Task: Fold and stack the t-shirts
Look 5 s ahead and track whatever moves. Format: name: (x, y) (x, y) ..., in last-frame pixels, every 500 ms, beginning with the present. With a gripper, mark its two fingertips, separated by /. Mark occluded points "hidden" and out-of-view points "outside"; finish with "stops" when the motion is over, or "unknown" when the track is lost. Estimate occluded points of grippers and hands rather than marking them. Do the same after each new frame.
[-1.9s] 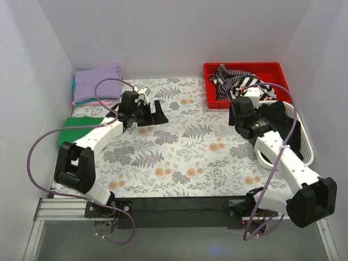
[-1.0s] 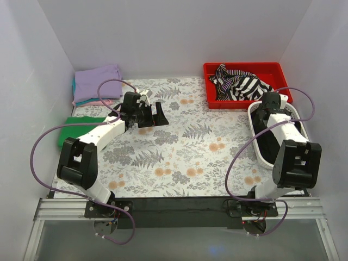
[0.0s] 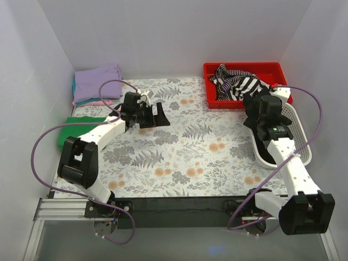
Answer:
black t-shirt: (266, 124) (265, 125) (265, 125) (264, 124) (267, 117) (249, 114) (185, 135) (166, 147) stops
crumpled black garment: (272, 140) (272, 140) (272, 140) (272, 139) (272, 138) (271, 136) stops
robot's left gripper: (157, 126)/(170, 124) (158, 128)/(171, 126) (159, 129)/(172, 127) (160, 129)/(172, 127) (161, 130)/(173, 127) (160, 129)/(173, 126) (147, 117)/(162, 113) (143, 114)/(158, 110) (150, 127)/(164, 123) (143, 139)/(158, 133) (122, 137)/(137, 127)
robot's right gripper: (266, 112)/(268, 113) (265, 118)/(265, 118) (253, 113)/(265, 117) (265, 114)/(265, 114) (292, 103)/(292, 103) (240, 62)/(240, 62) (178, 107)/(178, 107) (203, 115)/(214, 113) (204, 121)/(213, 120) (173, 153)/(180, 147) (155, 162)/(161, 154)

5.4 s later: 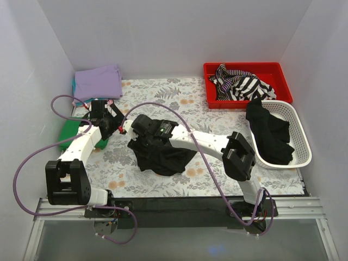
black t-shirt: (166, 147) (166, 147) (166, 147) (165, 143) (178, 143) (188, 146) stops
robot's left gripper: (112, 134)/(126, 122) (113, 133)/(126, 122) (115, 133)/(129, 122) (117, 133)/(131, 122) (121, 130)/(134, 120) (126, 130)/(138, 120) (128, 131)/(140, 121) stops
robot's right gripper: (141, 156)/(147, 145) (147, 157)/(152, 146) (152, 151)/(152, 151) (148, 108)/(148, 108) (207, 98)/(207, 98) (238, 107)/(244, 106) (206, 120)/(217, 114) (189, 142)/(197, 133) (174, 160)/(178, 151) (171, 156)/(175, 149) (175, 150)/(175, 150)

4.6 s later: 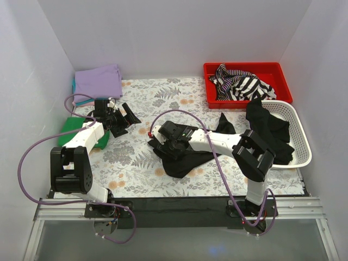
black t-shirt: (189, 146) (191, 144) (200, 135) (211, 135) (212, 137) (212, 138) (213, 137) (187, 116) (176, 136) (183, 154) (185, 157)
robot's left gripper: (128, 131)/(140, 122) (128, 132)/(141, 123) (131, 132)/(142, 122) (147, 129)/(158, 121) (170, 133)/(183, 128) (176, 144)/(190, 142) (181, 142)/(181, 142) (148, 83)/(148, 83) (120, 89)/(120, 89) (147, 126)/(147, 126) (145, 127)/(161, 125)
robot's right gripper: (171, 156)/(176, 148) (176, 148)/(176, 148) (200, 96)/(200, 96) (255, 93)/(255, 93) (263, 96)/(263, 96) (256, 96)/(256, 96) (254, 99)/(254, 99) (261, 98)/(261, 98) (257, 103)/(257, 103) (233, 115)/(233, 115) (227, 114)/(227, 114)

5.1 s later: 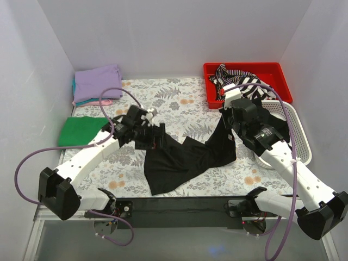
black t-shirt: (185, 157) (185, 157) (185, 157) (187, 156) (196, 146) (171, 146) (175, 154) (179, 162) (182, 170) (179, 158) (172, 123)
robot's left gripper: (152, 149)/(168, 149) (149, 187)/(166, 183) (151, 189)/(165, 186) (160, 179)/(160, 179) (137, 131)/(137, 131) (89, 121)/(89, 121) (66, 137)/(66, 137) (118, 145)/(118, 145) (142, 143)/(142, 143) (139, 122)/(139, 122) (120, 70)/(120, 70)
robot's right gripper: (226, 113)/(226, 113) (226, 113)/(226, 113) (225, 115)/(225, 115) (226, 117)/(226, 117) (244, 115)/(244, 115) (284, 116)/(284, 116) (319, 134)/(319, 134) (248, 128)/(248, 128) (227, 126)/(227, 126) (218, 117)/(218, 117) (213, 79)/(213, 79)

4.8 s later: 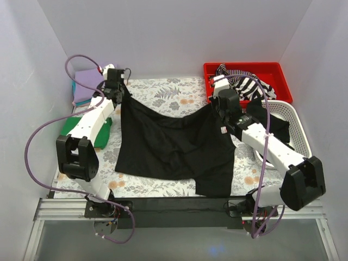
black t-shirt: (176, 145) (163, 79) (164, 101) (171, 129) (175, 137) (176, 144) (175, 146) (175, 146) (173, 144) stops
robot's left gripper: (125, 96)/(125, 96) (112, 43)/(112, 43) (115, 81)/(115, 81) (127, 135)/(127, 135) (122, 152)/(122, 152) (111, 157)/(123, 148) (117, 140)/(130, 130) (131, 138)/(142, 129) (132, 126)/(143, 117) (130, 114)/(142, 107) (121, 107)/(133, 101)
robot's right gripper: (217, 102)/(217, 102) (212, 46)/(212, 46) (213, 92)/(213, 92) (216, 138)/(216, 138) (231, 157)/(231, 157) (230, 163)/(238, 165) (221, 150)/(232, 151) (212, 142)/(221, 141) (201, 135)/(210, 134) stops

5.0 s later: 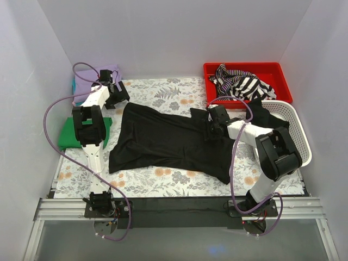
black t-shirt: (172, 142) (172, 142) (172, 142) (172, 142) (172, 142) (172, 142) (173, 145) (173, 147) stops
robot's left gripper: (116, 107)/(129, 101) (126, 96)/(139, 89) (130, 112)/(142, 105) (140, 126)/(152, 121) (145, 131)/(156, 126) (149, 131)/(159, 126) (149, 129)/(159, 124) (148, 128)/(158, 124) (144, 113)/(155, 108) (132, 114)/(143, 108) (131, 113)/(142, 107)
robot's right gripper: (205, 138)/(214, 136) (202, 112)/(213, 110) (200, 118)/(209, 116) (184, 152)/(190, 148) (169, 169)/(174, 163) (163, 167)/(169, 162) (172, 186)/(177, 180) (178, 198)/(182, 191) (179, 143)/(188, 137) (209, 117)/(219, 115) (212, 114)/(221, 114)

